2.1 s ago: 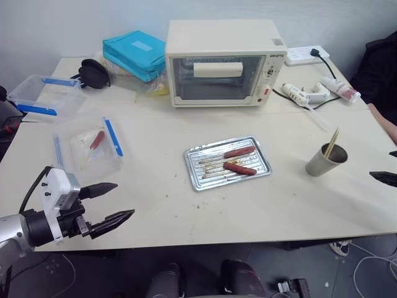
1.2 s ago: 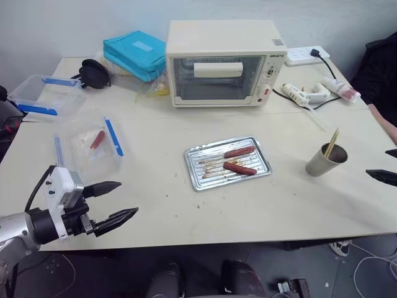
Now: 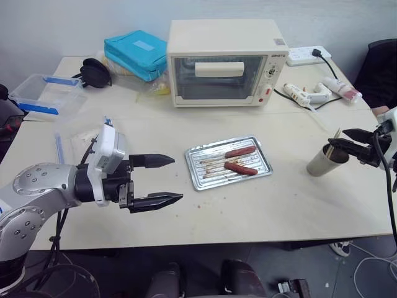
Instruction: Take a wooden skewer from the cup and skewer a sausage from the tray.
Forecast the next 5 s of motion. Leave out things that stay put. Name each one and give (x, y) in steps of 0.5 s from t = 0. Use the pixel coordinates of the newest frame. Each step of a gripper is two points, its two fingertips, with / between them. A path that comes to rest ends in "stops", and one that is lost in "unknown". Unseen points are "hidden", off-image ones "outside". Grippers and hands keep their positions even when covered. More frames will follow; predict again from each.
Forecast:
wooden skewer: (330, 149) (330, 149) (331, 150) (332, 151) (333, 151) (334, 152) (342, 155) (352, 151) (359, 115) (297, 90) (218, 148)
metal cup: (328, 160) (328, 160) (328, 160) (328, 160) (328, 160) (328, 160) (346, 164) (354, 165) stops
left gripper: (175, 161)/(183, 196) (175, 159)/(183, 193) (176, 157)/(184, 191) (176, 155)/(184, 190) (176, 154)/(184, 189) (176, 153)/(184, 189) (174, 151)/(182, 186) (177, 150)/(184, 185) (182, 146)/(189, 180) (179, 140)/(190, 171) (189, 153)/(202, 183)
right gripper: (328, 140)/(342, 131) (335, 138)/(351, 129) (335, 141)/(351, 132) (335, 143)/(351, 134) (334, 145)/(351, 136) (332, 142)/(340, 136) (334, 141)/(337, 138) (348, 135)/(350, 132) (372, 85)/(374, 82) (316, 59)/(318, 57) (232, 132)/(234, 130)

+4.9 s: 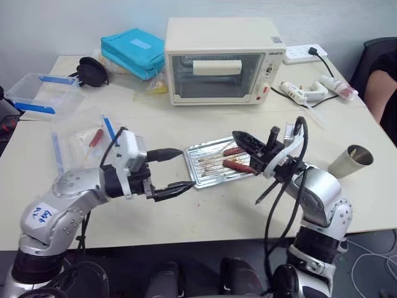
wooden skewer: (217, 149) (217, 149) (214, 151) (213, 151) (208, 154) (184, 166) (184, 170) (190, 164) (188, 165) (184, 166) (189, 174)
red sausage: (239, 167) (239, 167) (239, 167) (238, 167) (238, 167) (239, 167) (243, 168) (243, 168) (243, 163) (246, 151) (241, 176)
left gripper: (184, 152)/(195, 183) (195, 153)/(205, 175) (204, 152)/(210, 164) (211, 151)/(214, 155) (202, 154)/(205, 158) (166, 168)/(168, 173) (166, 171)/(168, 176) (172, 165)/(174, 170) (170, 166)/(172, 170) (165, 166)/(167, 171) (171, 172)/(172, 178)
right gripper: (232, 133)/(234, 131) (231, 135)/(233, 133) (230, 137)/(232, 136) (229, 140)/(231, 138) (231, 149)/(233, 140) (235, 163)/(246, 153) (234, 171)/(246, 150) (233, 172)/(239, 158) (237, 167)/(240, 157) (242, 158)/(244, 149) (236, 181)/(236, 172)

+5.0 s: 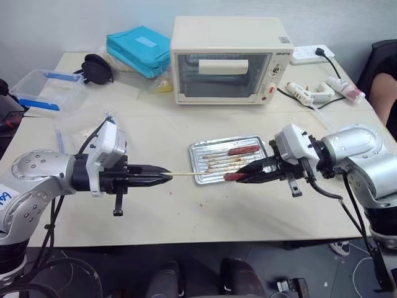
wooden skewer: (189, 174) (194, 173) (195, 173) (197, 173) (190, 171) (189, 169) (192, 168) (195, 168) (198, 165) (183, 162) (114, 136)
red sausage: (241, 176) (231, 179) (231, 175) (230, 171) (233, 170) (234, 171) (232, 168) (228, 169) (226, 166) (208, 158) (131, 120)
left gripper: (171, 172)/(172, 178) (177, 171)/(178, 177) (178, 172)/(179, 177) (180, 172)/(181, 177) (172, 169)/(174, 175) (171, 167)/(172, 173) (174, 166)/(175, 172) (179, 166)/(180, 172) (180, 163)/(182, 168) (167, 162)/(170, 167) (106, 140)/(110, 143)
right gripper: (236, 181)/(236, 172) (225, 184)/(225, 175) (225, 180)/(226, 171) (224, 176)/(225, 166) (227, 174)/(228, 165) (228, 175)/(229, 166) (225, 173)/(226, 164) (221, 174)/(222, 165) (220, 170)/(221, 161) (216, 168)/(213, 149) (227, 131)/(227, 113)

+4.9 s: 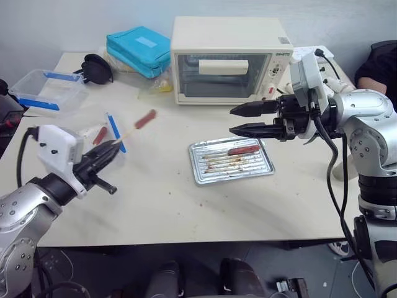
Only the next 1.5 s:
wooden skewer: (126, 135) (64, 137) (84, 153) (85, 152)
red sausage: (145, 119) (74, 123) (85, 137) (87, 137)
left gripper: (118, 140)/(122, 143) (61, 143)/(65, 144) (59, 142)/(79, 147) (79, 126)/(98, 143)
right gripper: (229, 130)/(230, 112) (219, 137)/(219, 118) (221, 135)/(222, 116) (234, 129)/(236, 112)

